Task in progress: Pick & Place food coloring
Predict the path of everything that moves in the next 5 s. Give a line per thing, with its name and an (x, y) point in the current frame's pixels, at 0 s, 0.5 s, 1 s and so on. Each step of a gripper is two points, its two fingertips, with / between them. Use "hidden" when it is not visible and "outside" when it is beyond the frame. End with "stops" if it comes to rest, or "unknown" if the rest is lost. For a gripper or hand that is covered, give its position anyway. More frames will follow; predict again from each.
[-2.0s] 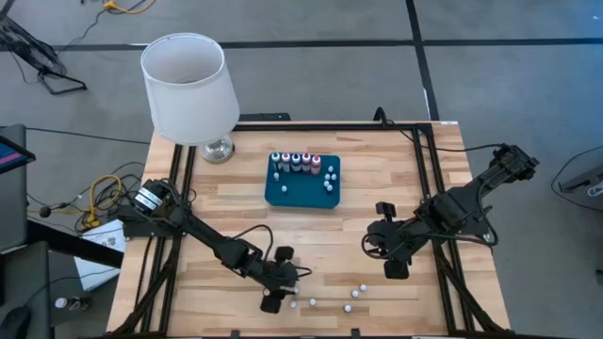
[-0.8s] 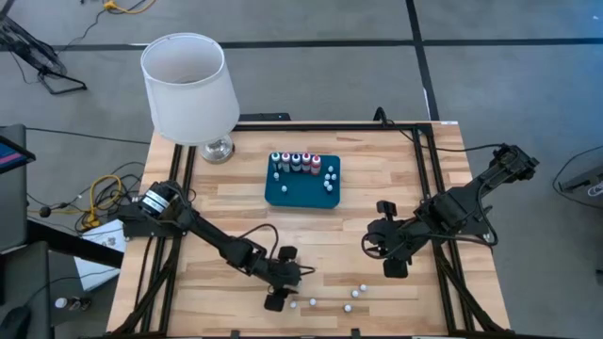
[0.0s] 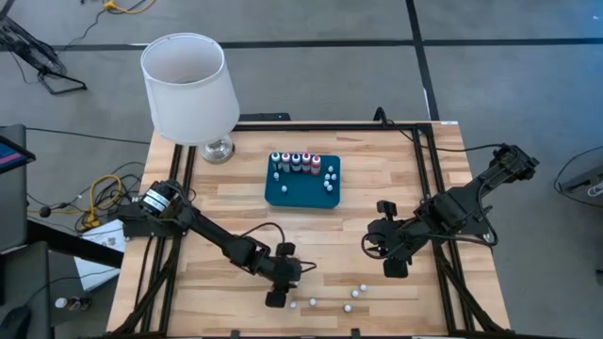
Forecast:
small white-capped food coloring bottle: (294, 284) hidden hidden hidden hidden hidden (296, 259) stops
robot's left gripper: (297, 278)/(295, 287) (297, 277)/(296, 286) (300, 267)/(300, 277) (297, 254)/(299, 263) (295, 249)/(297, 258) (295, 254)/(295, 263) (297, 251)/(297, 260) stops

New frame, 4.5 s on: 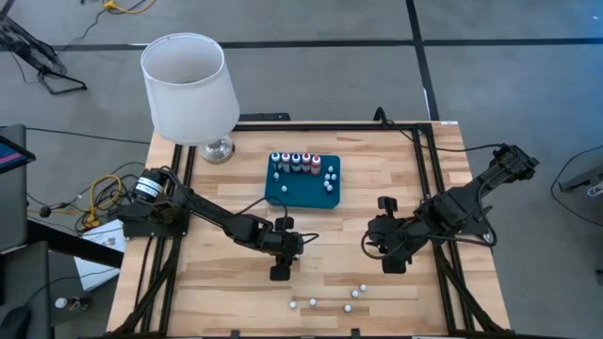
robot's left gripper: (297, 249)/(296, 258) (297, 252)/(297, 256) (297, 253)/(297, 257) (301, 230)/(301, 234) (299, 189)/(300, 193) (298, 184)/(299, 187) (297, 184)/(299, 186) (295, 188)/(297, 191) (294, 187)/(297, 191) (293, 185)/(297, 191) (301, 181)/(304, 188)

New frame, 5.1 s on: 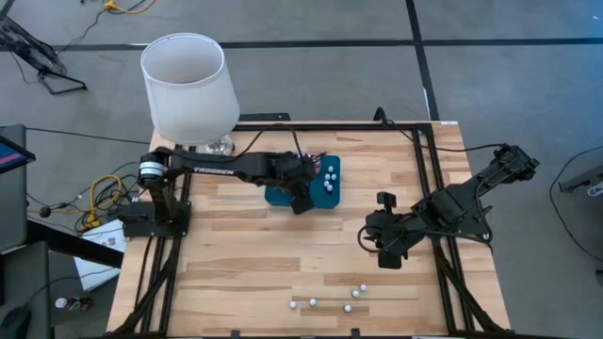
small white-capped food coloring bottle: (363, 287) hidden hidden hidden hidden hidden hidden hidden hidden hidden (345, 219)
robot's left gripper: (303, 183)/(306, 190) (302, 222)/(301, 231) (297, 238)/(295, 247) (296, 244)/(294, 253) (292, 245)/(290, 254) (292, 242)/(291, 252) (291, 240)/(290, 250) (291, 240)/(290, 249) (291, 239)/(290, 248) (288, 233)/(288, 243) (279, 227)/(282, 236)
robot's right gripper: (364, 237)/(364, 229) (367, 252)/(366, 244) (366, 296)/(363, 288) (365, 296)/(363, 287) (365, 292)/(363, 281) (366, 293)/(363, 283) (363, 291)/(361, 282) (364, 290)/(363, 285) (364, 288)/(363, 285) (366, 262)/(365, 259) (346, 223)/(346, 220)

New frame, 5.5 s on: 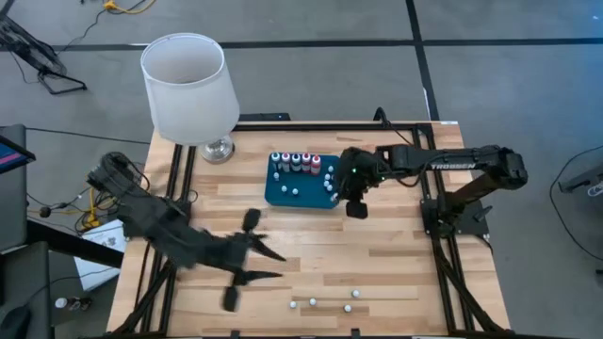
small white-capped food coloring bottle: (334, 197) (323, 182) (318, 184) hidden hidden hidden hidden hidden hidden hidden (321, 180)
robot's left gripper: (289, 260)/(286, 273) (245, 225)/(242, 238) (233, 200)/(232, 209) (235, 199)/(235, 207) (235, 196)/(235, 204) (235, 196)/(235, 204) (235, 195)/(235, 203) (236, 195)/(236, 203) (236, 193)/(236, 201) (236, 193)/(236, 200) (241, 205)/(240, 212)
robot's right gripper: (337, 198)/(337, 195) (327, 183)/(327, 180) (321, 184)/(321, 181) (318, 183)/(319, 181) (321, 178)/(321, 176) (321, 177)/(321, 175) (321, 176)/(322, 174) (320, 181)/(321, 179) (320, 181)/(322, 175) (321, 177)/(324, 170) (323, 174)/(325, 166)

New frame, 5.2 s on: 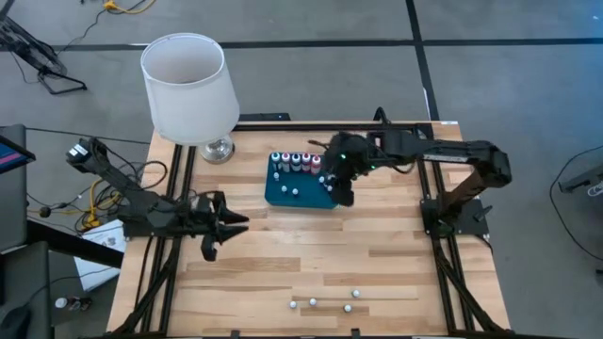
robot's left gripper: (249, 219)/(248, 227) (268, 252)/(267, 261) (285, 283)/(284, 292) (297, 293)/(297, 302) (297, 294)/(296, 303) (298, 300)/(297, 308) (294, 298)/(293, 307) (294, 303)/(293, 309) (294, 300)/(293, 306) (295, 279)/(295, 284) (282, 211)/(284, 216)
robot's right gripper: (325, 183)/(326, 175) (337, 212)/(337, 203) (350, 233)/(348, 224) (378, 243)/(377, 234) (385, 246)/(384, 238) (384, 245)/(383, 236) (384, 245)/(383, 236) (383, 243)/(383, 235) (383, 242)/(382, 234) stops

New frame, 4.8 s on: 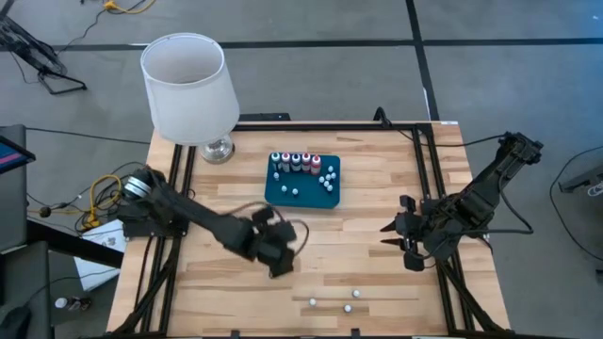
robot's left gripper: (285, 239)/(287, 244) (279, 180)/(282, 184) (278, 175)/(281, 179) (274, 184)/(277, 187) (274, 186)/(277, 189) (275, 184)/(278, 187) (273, 188)/(276, 192) (274, 190)/(277, 193) (273, 190)/(278, 194) (276, 187)/(283, 195) (283, 182)/(289, 190)
robot's right gripper: (381, 241)/(381, 232) (375, 232)/(376, 224) (372, 225)/(373, 217) stops

